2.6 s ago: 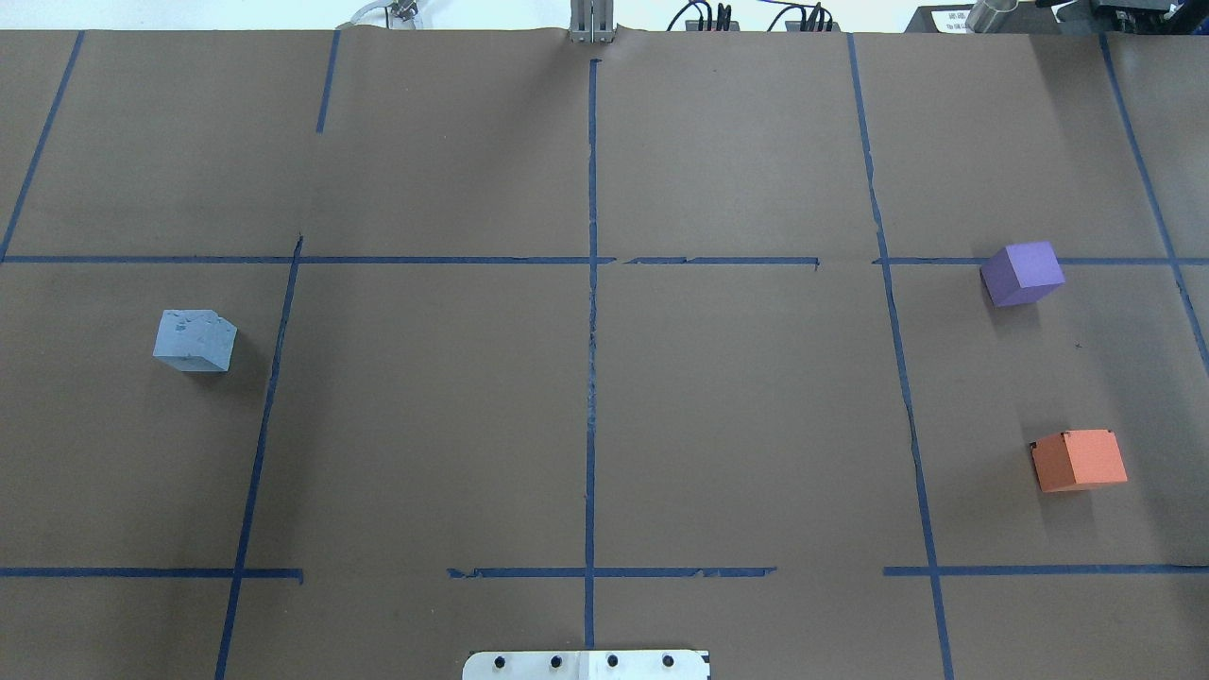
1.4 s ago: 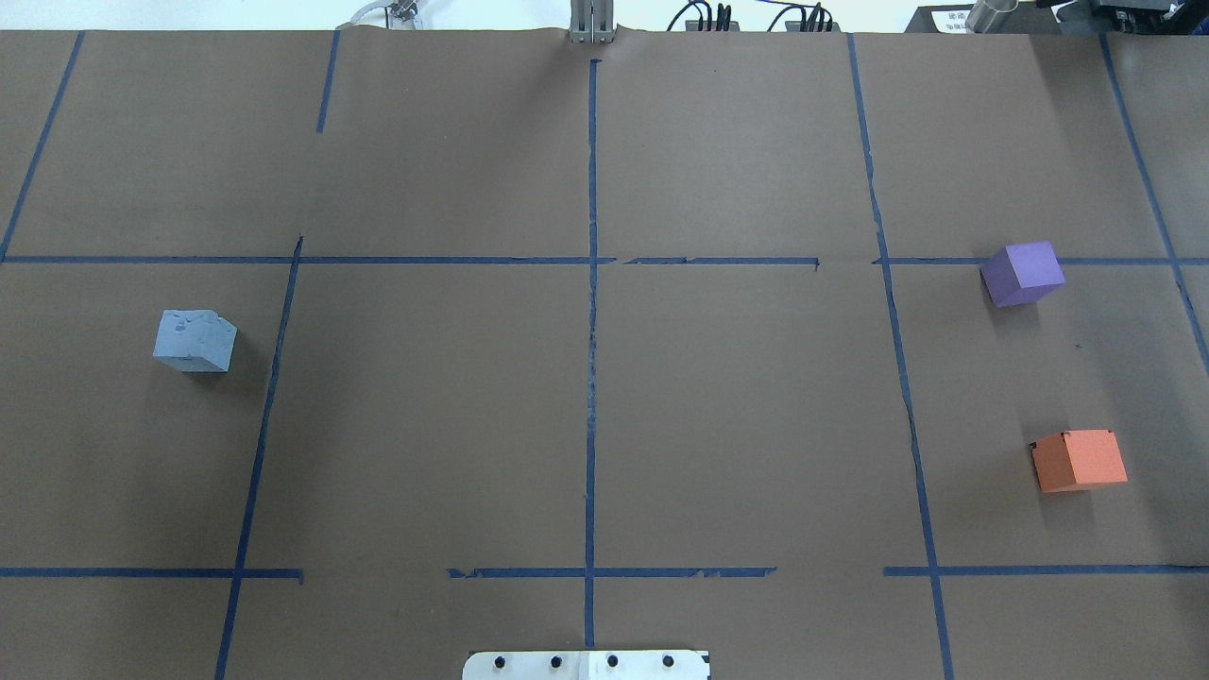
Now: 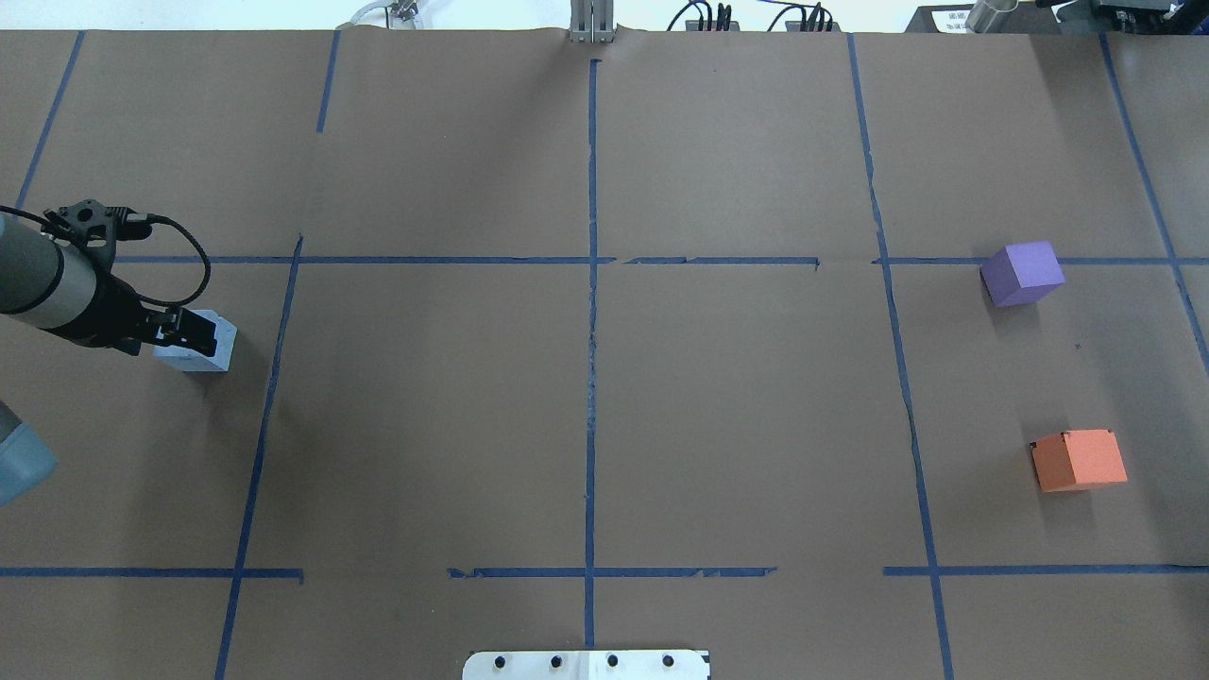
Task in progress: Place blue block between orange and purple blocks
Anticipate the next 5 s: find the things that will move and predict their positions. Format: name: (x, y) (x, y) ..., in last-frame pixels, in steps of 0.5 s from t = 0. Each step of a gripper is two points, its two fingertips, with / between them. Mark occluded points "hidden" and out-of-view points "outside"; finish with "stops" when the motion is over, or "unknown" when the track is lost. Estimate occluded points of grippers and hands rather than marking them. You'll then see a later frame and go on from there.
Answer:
light blue block: (195, 340) (195, 340) (251, 333) (350, 321) (447, 320) (539, 351) (578, 365) stops
robot's left gripper: (138, 347)/(209, 348) (157, 353)/(227, 355) (181, 348)/(238, 351) (282, 294)/(326, 296) (450, 334)/(495, 334) (550, 365)/(594, 363) (551, 373)/(613, 372) (499, 315)/(571, 316) (299, 243)/(373, 261) outside/(76, 229) outside
robot's right gripper: outside outside outside outside outside outside outside outside outside (1014, 258)/(1087, 248) (786, 299)/(864, 294)

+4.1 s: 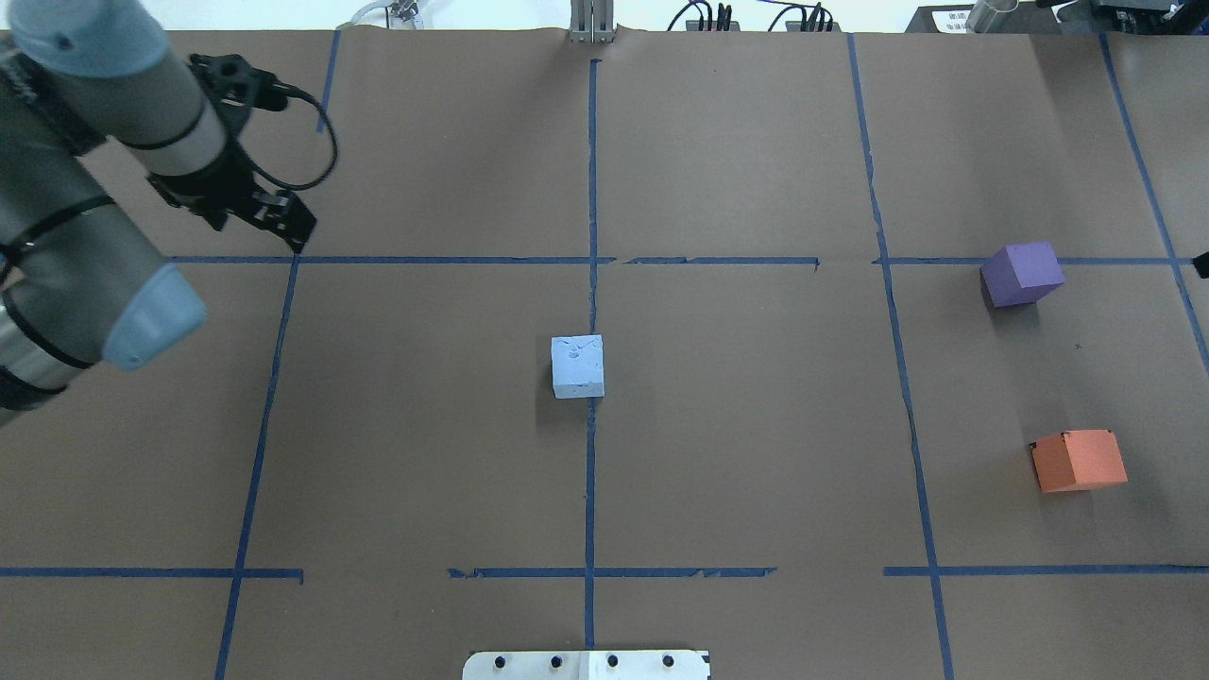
light blue block: (578, 366) (578, 366) (578, 366) (578, 366) (578, 366) (595, 355) (618, 340) (717, 317) (884, 329) (1028, 343) (1033, 363)
robot's left gripper: (222, 225)/(296, 246) outside outside outside stops
robot's right gripper: (1191, 271)/outside (940, 266)/(1015, 257) (734, 310)/(812, 307) (581, 326)/(658, 329) (533, 341)/(605, 344) (545, 368)/(612, 366) (560, 356)/(605, 355) (696, 312)/(740, 309) (904, 321)/(948, 314) (1003, 344)/(1046, 340) (1014, 352)/(1064, 348)

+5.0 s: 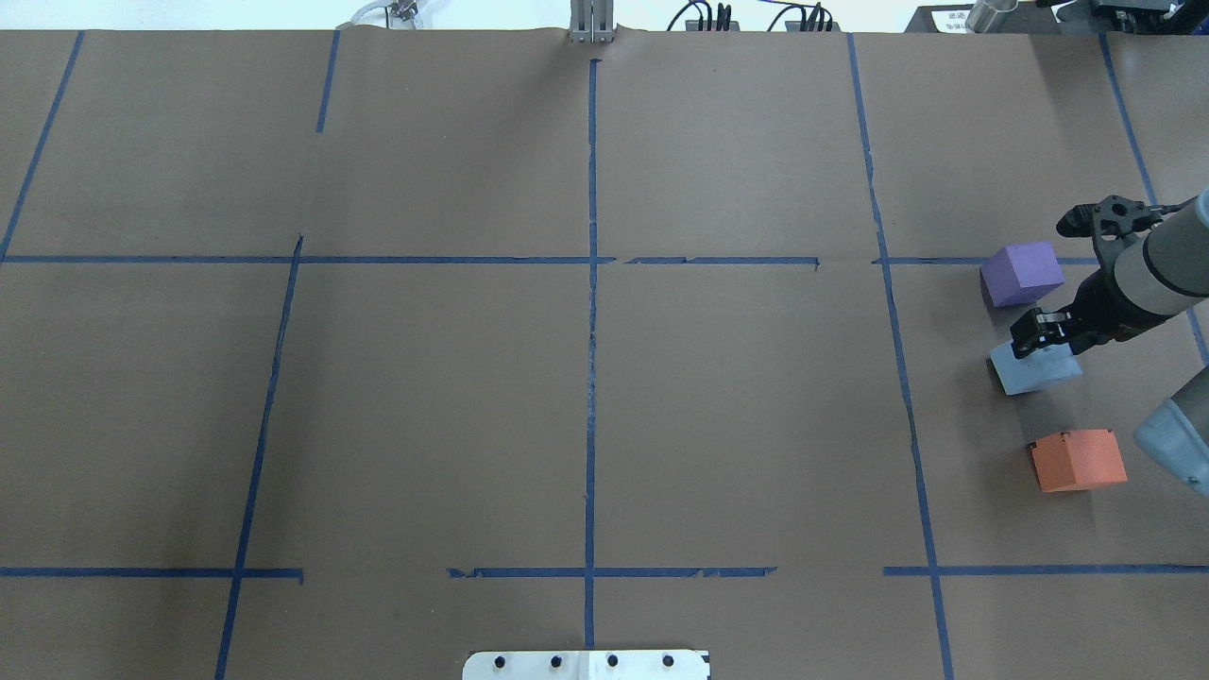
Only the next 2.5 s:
robot's right gripper: (1014, 352)/(1064, 348) (1037, 328)/(1106, 321) outside outside outside outside

